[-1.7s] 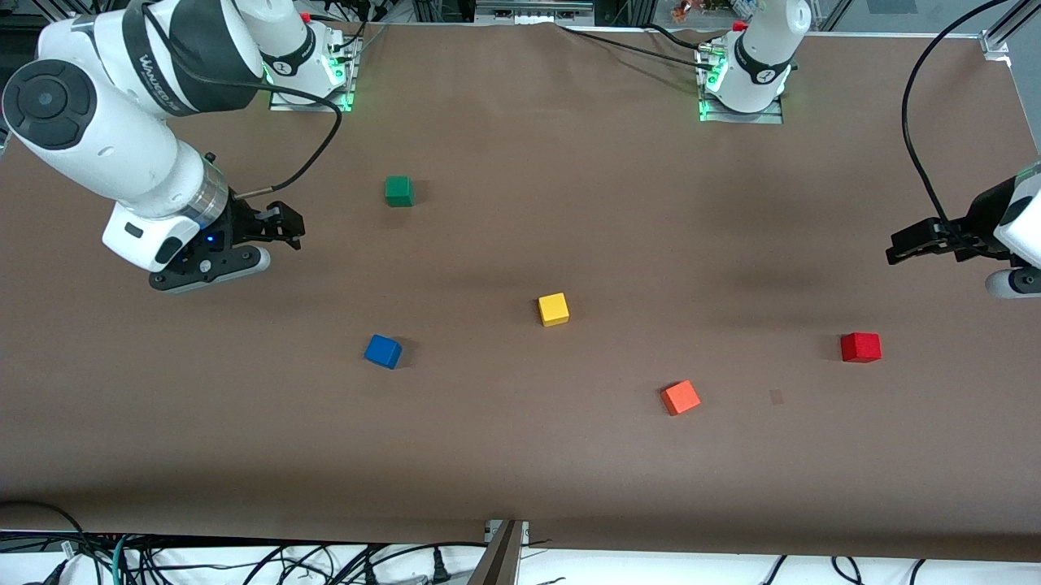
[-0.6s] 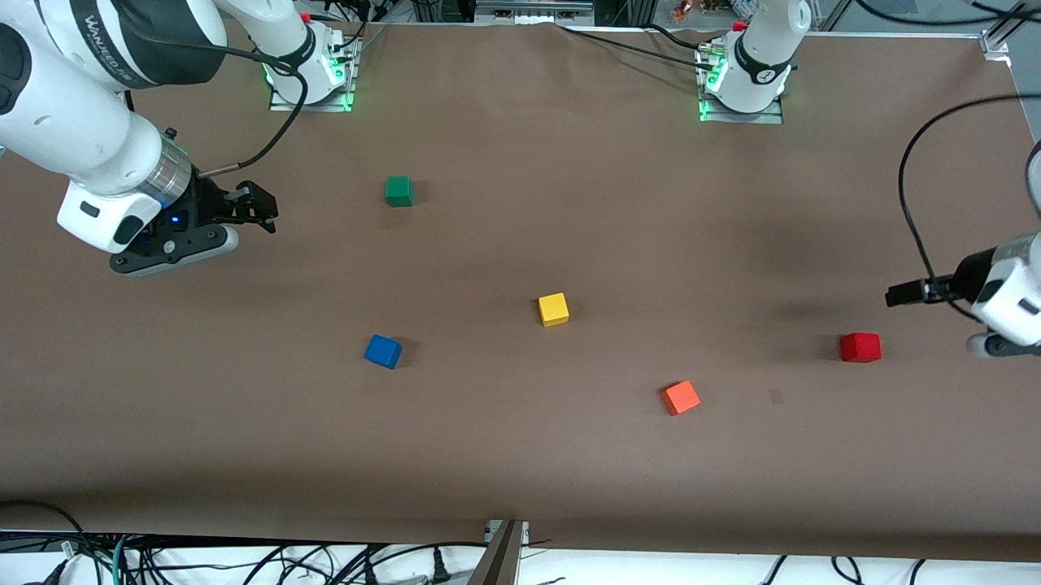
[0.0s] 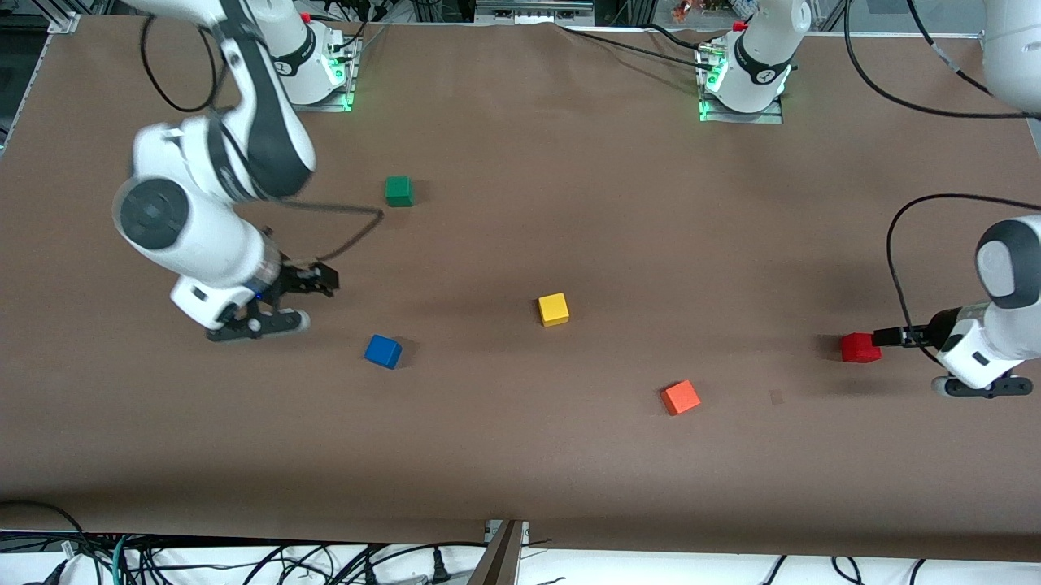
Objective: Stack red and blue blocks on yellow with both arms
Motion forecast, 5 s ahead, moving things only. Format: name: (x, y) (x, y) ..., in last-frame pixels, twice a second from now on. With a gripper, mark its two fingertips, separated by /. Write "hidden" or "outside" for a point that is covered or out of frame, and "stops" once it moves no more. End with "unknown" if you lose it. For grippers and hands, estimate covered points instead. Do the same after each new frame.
red block: (860, 346) (858, 353) (855, 360) (852, 366) hidden hidden hidden hidden hidden (561, 307) (561, 307)
blue block: (382, 351) (382, 351) (382, 351) (378, 348) (360, 338) (342, 327) (322, 301) (343, 299) (384, 292) (439, 280) hidden
robot's left gripper: (876, 343)/(924, 341) (844, 344)/(887, 346) (857, 342)/(883, 345) (811, 363)/(837, 365) (616, 323)/(643, 320) (559, 304)/(585, 300) (543, 299)/(568, 295) (541, 307)/(575, 300) (578, 332)/(626, 318) (767, 355)/(827, 351) (899, 340)/(963, 335)
robot's right gripper: (277, 302)/(329, 295) (324, 341)/(371, 339) (350, 353)/(393, 355) (362, 359)/(402, 362) (368, 362)/(393, 365) (333, 343)/(360, 344) (303, 318)/(333, 315) (331, 316)/(361, 311) (353, 311)/(383, 308) (451, 287)/(481, 287) (515, 278)/(544, 279)

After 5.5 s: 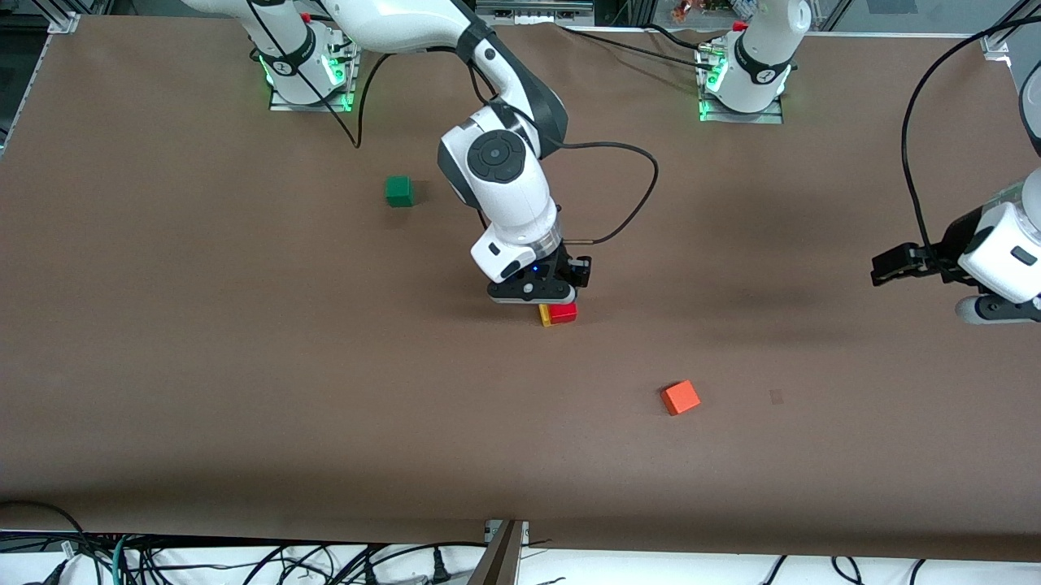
robot's right gripper: (545, 292)/(573, 293) (547, 302)/(575, 302) (547, 306)/(574, 307) (536, 302)/(584, 303) (472, 304)/(525, 309) (300, 285)/(355, 287) (222, 246)/(281, 248) (214, 249)/(274, 243) (215, 250)/(276, 244) stops

